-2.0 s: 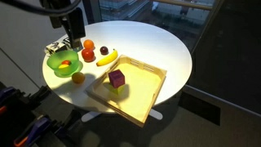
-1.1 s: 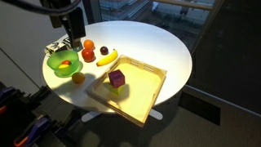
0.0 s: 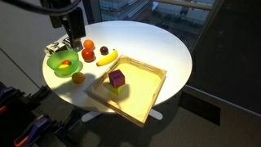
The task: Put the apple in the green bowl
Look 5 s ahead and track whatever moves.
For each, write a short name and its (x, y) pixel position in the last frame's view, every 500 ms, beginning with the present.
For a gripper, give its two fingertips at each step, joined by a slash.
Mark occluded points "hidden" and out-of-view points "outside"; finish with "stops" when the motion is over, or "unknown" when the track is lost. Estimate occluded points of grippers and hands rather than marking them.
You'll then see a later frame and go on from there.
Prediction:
gripper: (75, 48)/(58, 29) (75, 48)/(58, 29) (75, 48)/(58, 29) (75, 48)/(58, 29) (75, 48)/(58, 29) (74, 44)/(57, 28) (82, 36)/(65, 23) (91, 31)/(76, 22) (91, 29)/(77, 22) (87, 32)/(76, 24) (86, 36)/(74, 30)

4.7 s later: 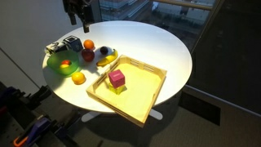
gripper: (86, 33)/(75, 26) (87, 36)/(74, 31) (90, 36)/(76, 32) (88, 37)/(74, 34) (82, 41)/(68, 37) (79, 40)/(64, 36) (82, 39)/(67, 35) (88, 41)/(75, 38) (94, 43)/(81, 40) stops

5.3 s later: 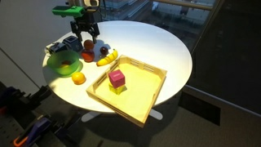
gripper: (95, 44)/(82, 42) (96, 43)/(83, 41) (93, 44)/(82, 42) (92, 48)/(81, 45) (92, 49)/(81, 46) (93, 51)/(82, 48) (93, 52)/(82, 49) (93, 53)/(82, 49) (93, 54)/(82, 51) stops

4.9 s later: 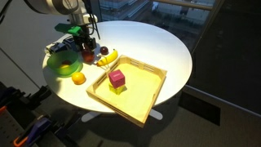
red apple: (88, 55) (88, 52) (87, 49) (86, 45) (83, 40) (76, 40) (69, 39) (61, 40) (56, 46) (59, 52) (63, 57)
gripper: (93, 55)/(83, 52) (93, 52)/(84, 49) (92, 48)/(83, 46) (91, 44)/(81, 42) (88, 39)/(78, 37) (83, 33)/(72, 32) (76, 35)/(63, 34) (67, 38)/(54, 37) (63, 44)/(49, 43) (65, 50)/(52, 49) (69, 55)/(56, 54)

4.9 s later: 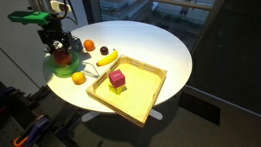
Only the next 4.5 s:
red apple: (63, 57) (64, 59) (66, 60) (67, 61) stops
gripper: (69, 55)/(55, 53) (70, 58)/(57, 57) (71, 58)/(56, 56) (72, 53)/(57, 51) (70, 48)/(56, 45) (71, 40)/(58, 37) (69, 34)/(56, 30) (65, 28)/(52, 24) stops

